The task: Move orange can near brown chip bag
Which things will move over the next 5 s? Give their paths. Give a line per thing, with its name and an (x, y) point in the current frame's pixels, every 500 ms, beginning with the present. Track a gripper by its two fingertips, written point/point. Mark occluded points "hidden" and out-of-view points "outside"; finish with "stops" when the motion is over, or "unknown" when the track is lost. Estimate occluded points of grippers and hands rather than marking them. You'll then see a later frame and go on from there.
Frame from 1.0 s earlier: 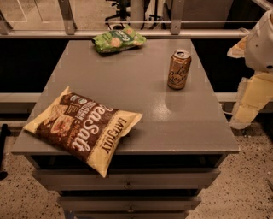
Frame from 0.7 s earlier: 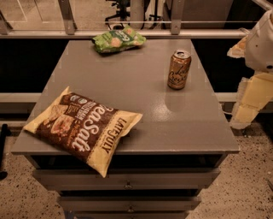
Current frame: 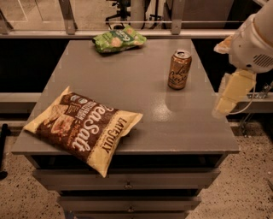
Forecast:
orange soda can: (179, 70) (179, 70) (179, 70) (179, 70) (179, 70) (179, 70) (179, 70) (177, 70) (171, 71) (175, 67) (177, 62)
robot gripper: (218, 115)/(215, 50) (204, 106)/(206, 45) (196, 100)/(203, 42) (190, 96)/(206, 47) (188, 91)/(211, 51) (183, 85)/(208, 50) (175, 80)/(201, 49) (165, 77)/(181, 54) (161, 72)/(171, 58) (165, 68)/(176, 54) (166, 64)/(178, 49)

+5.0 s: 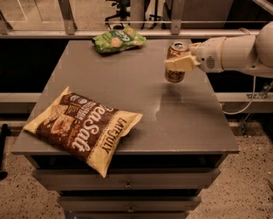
orange soda can: (177, 62) (172, 69) (166, 79) (164, 91) (160, 105) (155, 109) (150, 113) (151, 114) stops
robot gripper: (166, 64)/(178, 49) (162, 71)/(172, 54) (156, 83)/(165, 62) (154, 97)/(162, 74) (150, 112)/(156, 86) (146, 116)/(151, 90) (141, 120)/(146, 94) (144, 124)/(146, 92) (151, 137)/(145, 88) (169, 122)/(165, 67) (195, 89)/(200, 31)

